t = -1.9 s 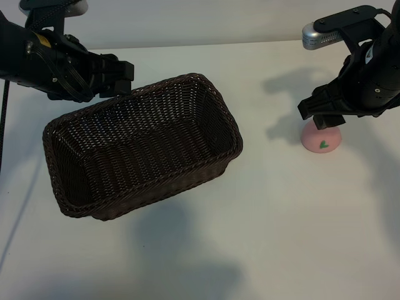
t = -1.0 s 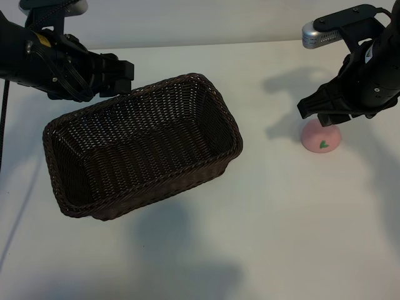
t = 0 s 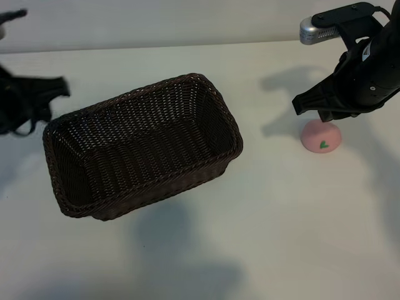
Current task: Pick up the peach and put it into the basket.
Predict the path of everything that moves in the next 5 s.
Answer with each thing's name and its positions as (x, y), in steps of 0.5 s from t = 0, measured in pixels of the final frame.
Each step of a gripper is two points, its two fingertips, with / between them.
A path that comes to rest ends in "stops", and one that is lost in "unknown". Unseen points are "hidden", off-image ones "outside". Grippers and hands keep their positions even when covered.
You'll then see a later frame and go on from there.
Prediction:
dark brown wicker basket: (143, 146) (143, 146) (143, 146) (143, 146) (143, 146) (143, 145) (152, 141) (158, 134) (165, 122) (176, 113) (186, 115)
robot's left gripper: (11, 124)/(49, 113) (23, 166)/(58, 153) (50, 180)/(82, 166) (56, 185)/(88, 172) (67, 187)/(97, 176) (66, 184)/(91, 174) (74, 181)/(88, 176) (85, 159)/(92, 156) (86, 137)/(93, 133) (97, 134)/(104, 131) (113, 121)/(120, 119)
robot's right gripper: (324, 116)/(337, 113) (323, 115)/(336, 112) (323, 117)/(339, 113) (327, 124)/(343, 119) stops

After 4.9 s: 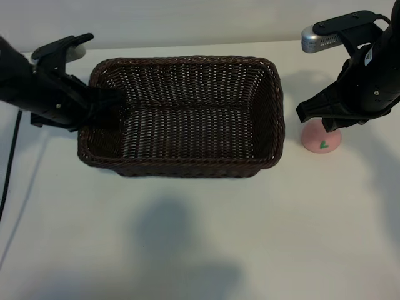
dark brown wicker basket: (184, 116) (192, 113) (197, 111) (199, 111) stops
robot's left gripper: (111, 124)/(117, 122) (127, 111)/(133, 110) (132, 123)/(138, 121) (133, 123)/(139, 120) (110, 113)/(139, 103) (50, 74)/(85, 69) outside/(9, 55) outside outside outside outside
robot's right gripper: (327, 126)/(344, 122) (324, 122)/(341, 118) (323, 119)/(340, 115) (323, 119)/(339, 114) (323, 119)/(339, 114) (323, 119)/(340, 114) (325, 121)/(342, 117) (326, 122)/(343, 118) (326, 122)/(343, 118) (326, 122)/(343, 118) (325, 120)/(341, 115)

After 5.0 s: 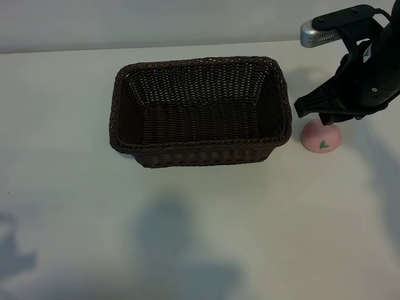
pink peach: (321, 136) (321, 136) (321, 136) (321, 136) (321, 136) (321, 136) (321, 136) (322, 133) (324, 126) (326, 119) (314, 97)
robot's right gripper: (325, 120)/(341, 115) (322, 114)/(340, 109) (323, 111)/(352, 101) (314, 127)/(342, 118) (315, 137)/(341, 130) (311, 136)/(336, 129) (311, 134)/(334, 127) (311, 138)/(333, 132) (321, 137)/(323, 136) (326, 121)/(328, 120) (336, 77)/(338, 76)

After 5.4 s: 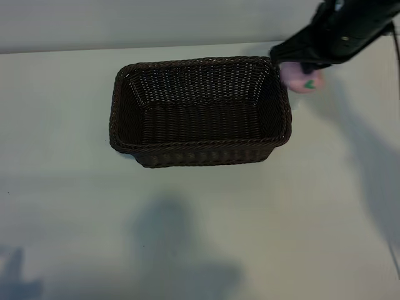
pink peach: (301, 76) (243, 93) (225, 112) (221, 124) (218, 132) stops
robot's right gripper: (304, 67)/(306, 67) (241, 84)/(243, 84) (227, 114)/(228, 113) (218, 114)/(232, 107) (214, 89)/(241, 77) (323, 45)/(353, 41) (358, 49)/(388, 45) outside outside outside outside

